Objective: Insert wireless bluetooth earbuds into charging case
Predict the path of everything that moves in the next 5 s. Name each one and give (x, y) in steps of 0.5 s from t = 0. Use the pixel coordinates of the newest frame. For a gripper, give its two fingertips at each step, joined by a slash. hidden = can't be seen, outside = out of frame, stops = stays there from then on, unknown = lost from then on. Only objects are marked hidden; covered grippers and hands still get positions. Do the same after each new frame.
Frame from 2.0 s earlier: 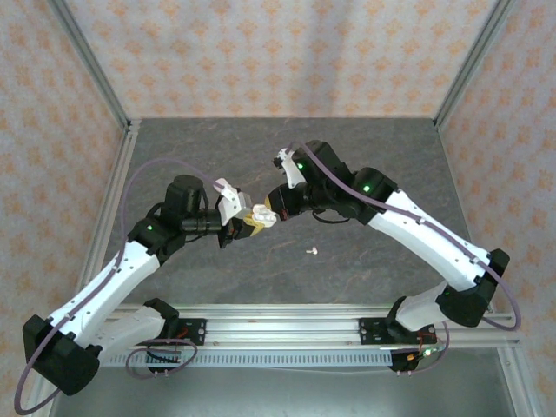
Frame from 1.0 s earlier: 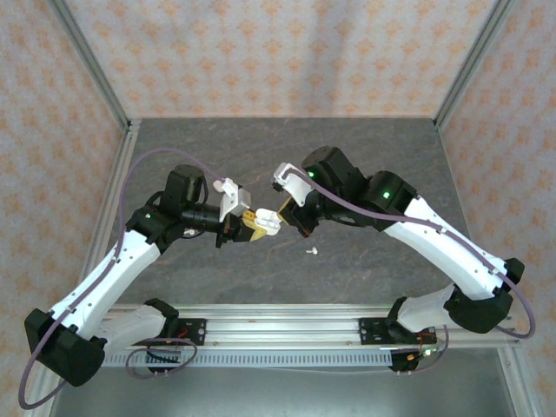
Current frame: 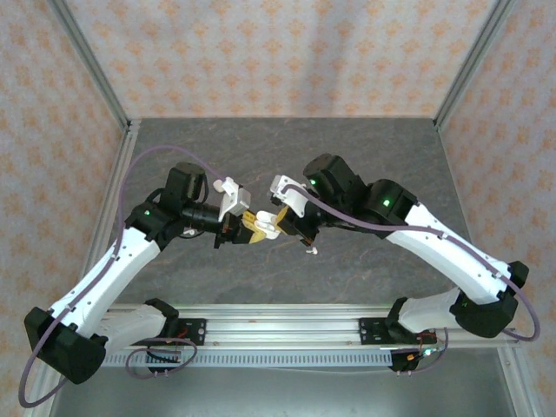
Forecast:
white earbud charging case: (267, 224) (266, 223) (265, 220) (264, 216) (262, 212) (260, 208) (260, 208) (260, 208) (262, 215) (264, 220) (263, 223)
white wireless earbud: (273, 227) hidden hidden (270, 217) hidden hidden hidden hidden (268, 216) (270, 222) (269, 224)
robot's left gripper: (264, 229)/(264, 232) (263, 228)/(263, 231) (264, 226)/(264, 229) (259, 218)/(260, 221) (258, 212)/(259, 215) (258, 212)/(259, 215) (258, 212)/(259, 215) (258, 212)/(259, 215) (260, 219)/(261, 222) (261, 224)/(262, 227) (261, 227)/(261, 231)
robot's right gripper: (276, 225)/(276, 224) (270, 229)/(273, 217) (270, 223)/(277, 208) (276, 202)/(287, 193) (264, 205)/(280, 199) (261, 206)/(277, 200) (262, 208)/(275, 203) (266, 208)/(270, 206) (271, 215)/(272, 214) (273, 222)/(273, 220) (272, 225)/(272, 223)

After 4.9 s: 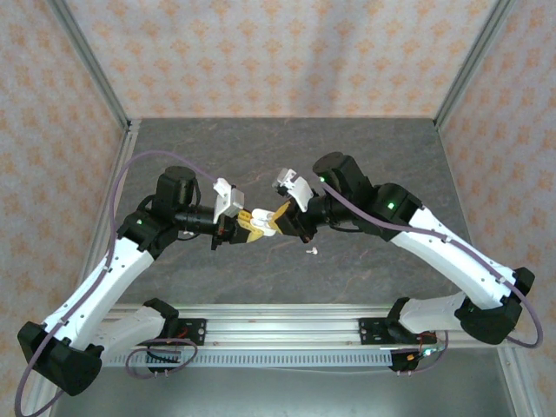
white earbud charging case: (263, 222) (263, 223) (264, 222) (261, 214) (258, 206) (256, 201) (258, 205) (261, 209) (263, 215) stops
white wireless earbud: (269, 224) hidden (270, 225) hidden hidden hidden hidden (268, 212) (269, 217) stops
robot's left gripper: (261, 227)/(261, 230) (261, 228)/(261, 232) (262, 227)/(262, 230) (260, 217)/(261, 220) (255, 206)/(256, 208) (255, 204)/(257, 207) (256, 206)/(257, 208) (258, 211)/(259, 214) (260, 221)/(261, 224) stops
robot's right gripper: (272, 224)/(273, 222) (269, 234)/(272, 220) (271, 224)/(278, 208) (282, 195)/(293, 186) (268, 199)/(280, 193) (259, 203)/(270, 198) (262, 200)/(267, 198) (271, 199)/(272, 198) (275, 208)/(276, 207) (272, 217)/(272, 215) (270, 218)/(271, 217)

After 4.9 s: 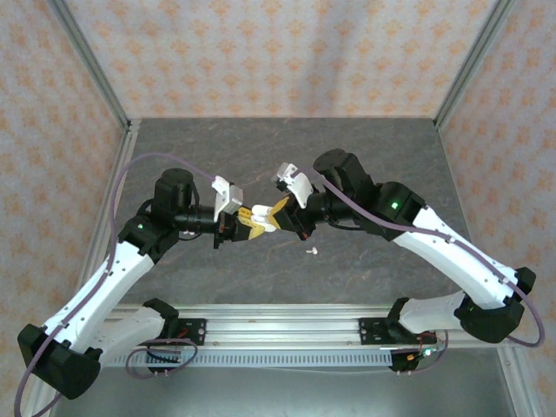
white earbud charging case: (263, 218) (263, 219) (263, 218) (263, 214) (262, 209) (259, 208) (256, 207) stops
white wireless earbud: (269, 221) (269, 222) hidden hidden (268, 211) (266, 210) (263, 209) stops
white wireless earbud: (312, 251) (312, 251) (312, 251) (312, 251) (312, 251) (312, 251) (312, 251) (312, 251) hidden hidden (302, 229)
robot's left gripper: (262, 223)/(262, 226) (262, 224)/(262, 227) (262, 224)/(262, 227) (262, 220)/(263, 223) (260, 214)/(261, 217) (258, 212)/(259, 215) (253, 212)/(255, 214) (251, 214)/(253, 217) stops
robot's right gripper: (270, 218)/(271, 216) (271, 220)/(271, 219) (267, 227)/(271, 213) (267, 210)/(277, 197) (272, 205)/(273, 204) (270, 205)/(273, 203) (313, 188)/(324, 186) (317, 248)/(330, 244) (310, 258)/(322, 253) (310, 248)/(312, 247) (307, 235)/(308, 235)

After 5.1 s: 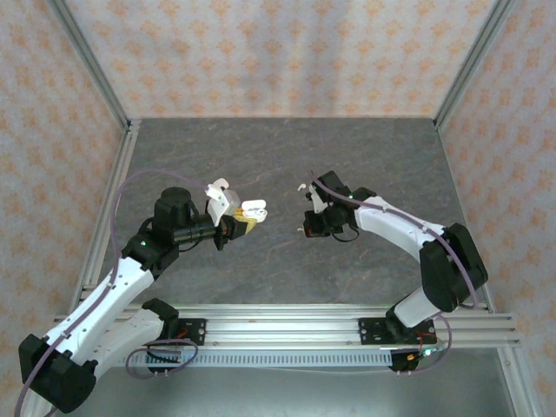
white earbud charging case: (254, 211) (263, 214) (273, 217) stops
white wireless earbud: (261, 213) (270, 216) (279, 219) (283, 221) (283, 220) hidden hidden hidden hidden hidden (281, 220)
white wireless earbud: (302, 229) (305, 229) (309, 229) (288, 220) (280, 215) (276, 216) (272, 216) hidden (271, 216) hidden (270, 219)
robot's left gripper: (251, 216)/(253, 218) (260, 221)/(261, 224) (270, 221)/(271, 224) stops
robot's right gripper: (305, 233)/(306, 233) (310, 228)/(310, 228) (314, 230)/(315, 230) (289, 224)/(289, 224) (288, 218)/(288, 217) (280, 218)/(281, 218) (278, 222)/(278, 222) (272, 221)/(282, 218) (279, 215)/(283, 214) (269, 222)/(270, 222) (272, 212)/(273, 212)

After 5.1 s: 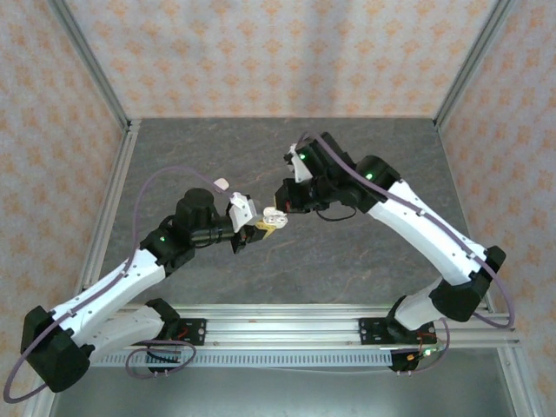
white earbud charging case: (275, 217) (276, 218) (272, 210) (268, 203) (266, 197) (275, 202) (281, 205) (282, 205) (282, 205) (282, 205) hidden
robot's left gripper: (272, 221)/(273, 224) (274, 221)/(275, 225) (282, 216)/(282, 219) (275, 204)/(276, 207) (265, 200)/(267, 201) (261, 191)/(275, 194) (207, 171)/(234, 170) (211, 187)/(232, 181) (215, 187)/(228, 185) (229, 183)/(241, 185) (273, 195)/(281, 206)
robot's right gripper: (275, 206)/(276, 206) (286, 198)/(288, 199) (271, 206)/(273, 206) (302, 191)/(312, 190) (320, 198)/(332, 200) (314, 198)/(326, 201) (306, 193)/(318, 196) (302, 194)/(313, 197) (302, 192)/(313, 195) (315, 180)/(325, 185) (298, 185)/(306, 191)

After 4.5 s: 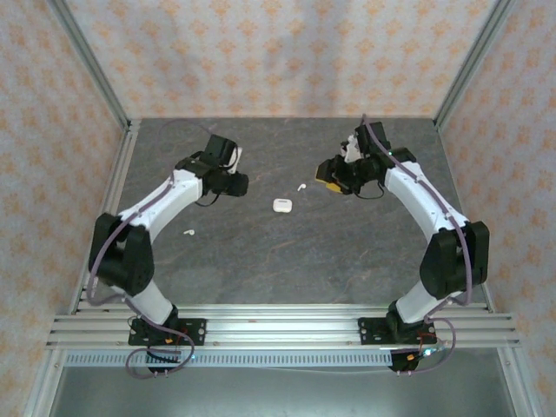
white earbud charging case: hidden hidden hidden (293, 195) (292, 169) (292, 163) (292, 162) (293, 161) (293, 172) (290, 178) (288, 182)
robot's left gripper: (229, 182)/(242, 185) (274, 195)/(282, 206) (289, 197)/(296, 210) (289, 197)/(297, 213) (243, 161)/(266, 170) (278, 158)/(285, 159) (287, 156)/(289, 156) (289, 161)/(290, 161) (287, 173)/(288, 174) (282, 180)/(282, 181) (281, 183)/(282, 184)
robot's right gripper: (315, 180)/(325, 184) (297, 186)/(306, 191) (292, 196)/(299, 200) (292, 204)/(293, 205) (291, 176)/(292, 177) (290, 154)/(290, 155) (288, 157)/(288, 158) (288, 157)/(291, 161) (287, 168)/(291, 170) (298, 161)/(302, 164) (289, 179)/(293, 178)

